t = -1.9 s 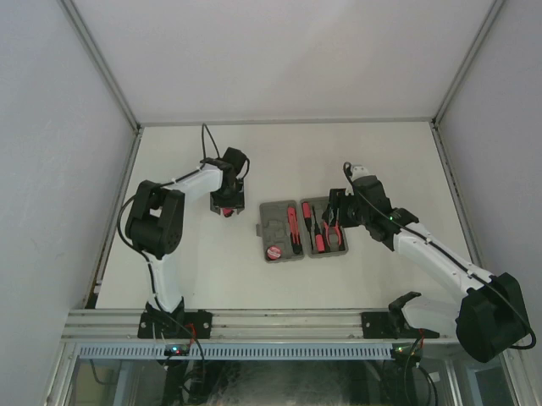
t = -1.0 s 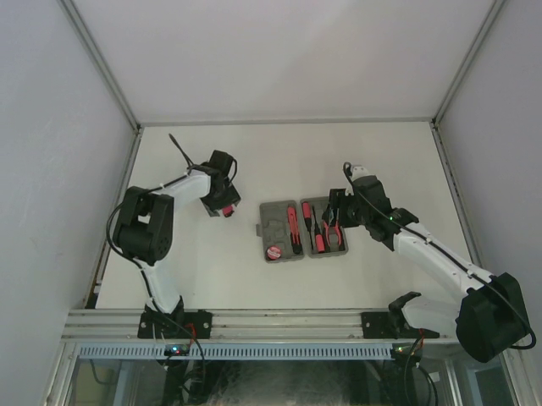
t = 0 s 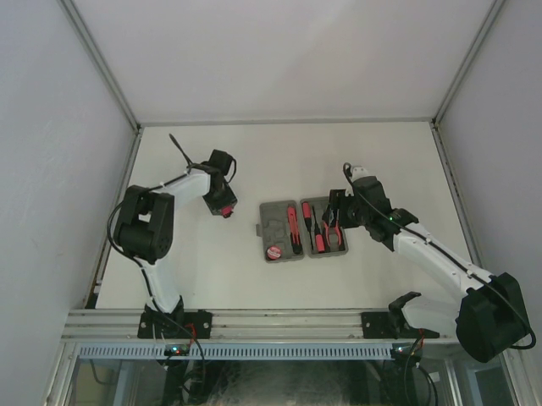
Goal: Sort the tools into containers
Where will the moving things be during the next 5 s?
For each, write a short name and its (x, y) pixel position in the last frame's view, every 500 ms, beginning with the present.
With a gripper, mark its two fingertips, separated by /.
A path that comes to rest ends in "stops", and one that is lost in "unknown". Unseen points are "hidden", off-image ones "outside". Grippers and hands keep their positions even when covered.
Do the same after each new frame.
left gripper: (220, 214)/(233, 207) (220, 214)/(233, 208) (219, 213)/(232, 208) (223, 204)/(239, 201) (227, 194)/(247, 194) (225, 202)/(245, 201) (225, 209)/(244, 207) (227, 208)/(242, 207) (228, 208)/(240, 206) stops

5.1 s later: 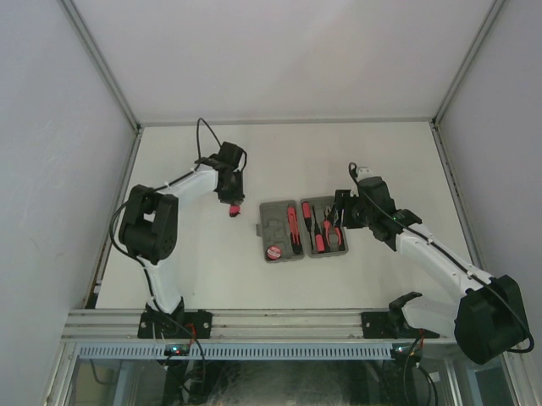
left gripper: (229, 204)/(240, 203) (225, 203)/(237, 201) (221, 204)/(230, 200) (221, 205)/(230, 201) (220, 208)/(227, 204) (218, 209)/(225, 205) (215, 208)/(223, 204) (214, 209)/(221, 205) (214, 210)/(221, 206) (220, 216)/(227, 211) (222, 217)/(229, 213)
right gripper: (329, 218)/(336, 227) (322, 214)/(330, 222) (296, 202)/(306, 208) (263, 188)/(273, 193) (236, 174)/(248, 178) (230, 173)/(242, 176) (228, 173)/(240, 175) (232, 183)/(243, 185) (238, 200)/(248, 202) (237, 203)/(246, 205) (235, 204)/(244, 207)

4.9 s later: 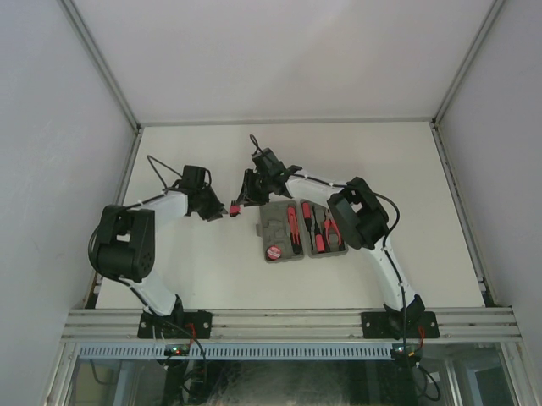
red and black hex key set: (235, 208) (235, 208) (235, 208) (235, 208) (235, 208) (236, 208) (239, 205) (243, 202) (256, 189) (268, 177) (267, 180)
left gripper: (222, 217)/(229, 213) (224, 215)/(230, 211) (223, 214)/(229, 211) (221, 214)/(227, 210) (224, 213)/(230, 209) (227, 211)/(232, 206) (223, 208)/(229, 203) (216, 202)/(223, 197) (208, 197)/(215, 192) (201, 193)/(207, 188) (201, 197)/(207, 192)
right gripper: (235, 204)/(245, 206) (235, 204)/(243, 207) (236, 205)/(244, 208) (236, 205)/(245, 209) (234, 205)/(243, 209) (233, 204)/(241, 208) (236, 201)/(242, 205) (239, 197)/(245, 202) (255, 185)/(260, 190) (268, 175)/(272, 181) (267, 179)/(271, 184)

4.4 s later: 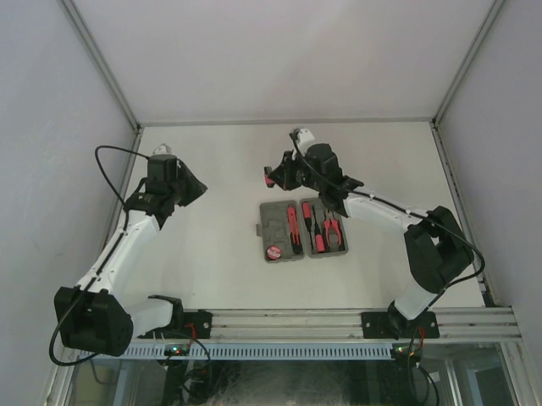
red and black hex key set: (268, 177) (267, 180) (266, 183) (264, 186) (273, 183) (276, 187) (274, 200) (273, 207) hidden hidden (271, 212)
left gripper: (201, 193)/(207, 188) (201, 196)/(207, 192) (201, 200)/(207, 196) (202, 204)/(207, 200) (198, 206)/(207, 200) stops
right gripper: (268, 175)/(273, 180) (267, 178)/(271, 183) (265, 181)/(269, 186) (263, 184)/(268, 189) (272, 182)/(276, 186) (274, 187)/(278, 190) (271, 199)/(275, 202) (268, 205)/(273, 209) (265, 208)/(271, 212) stops

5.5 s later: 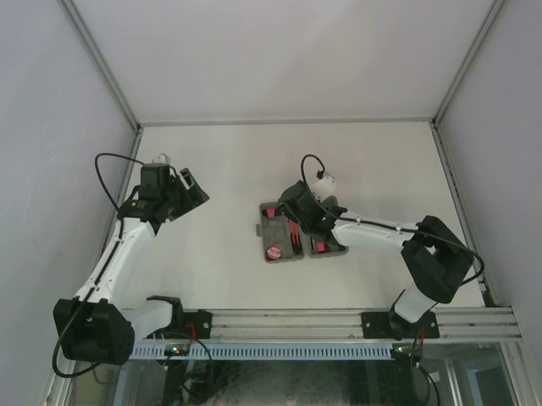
left gripper: (191, 209)/(209, 198) (187, 206)/(205, 195) (183, 203)/(201, 189) (187, 199)/(206, 183) (218, 204)/(240, 194) (243, 211)/(265, 203) (246, 223)/(266, 217) (250, 231)/(265, 225) (255, 233)/(262, 229) stops
right gripper: (279, 200)/(283, 212) (310, 195)/(322, 204) (335, 186)/(351, 196) (351, 186)/(368, 197) (345, 196)/(366, 206) (343, 202)/(364, 210) (341, 205)/(362, 211) (341, 205)/(361, 212) (340, 206)/(360, 213) (340, 208)/(359, 214) (344, 212)/(358, 217)

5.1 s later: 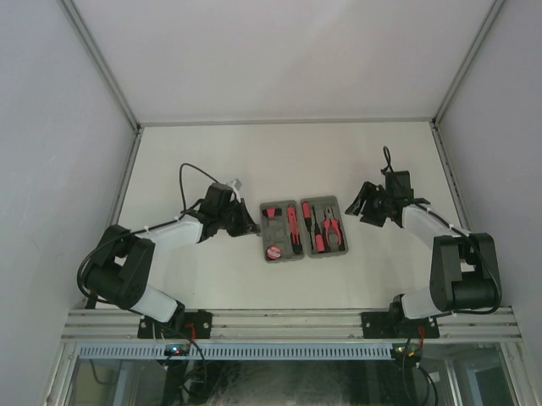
grey tool case: (303, 229) (303, 229) (303, 229) (302, 229) (302, 228) (295, 222) (290, 223) (287, 226) (284, 230) stops
right gripper: (346, 213)/(358, 217) (351, 215)/(354, 217) (347, 217)/(350, 219) (342, 225)/(345, 227) (342, 224)/(344, 227) (331, 211)/(334, 214) (315, 212)/(317, 214) (296, 217)/(299, 219) (281, 220)/(284, 222) (291, 213)/(296, 215) (307, 215)/(317, 220)

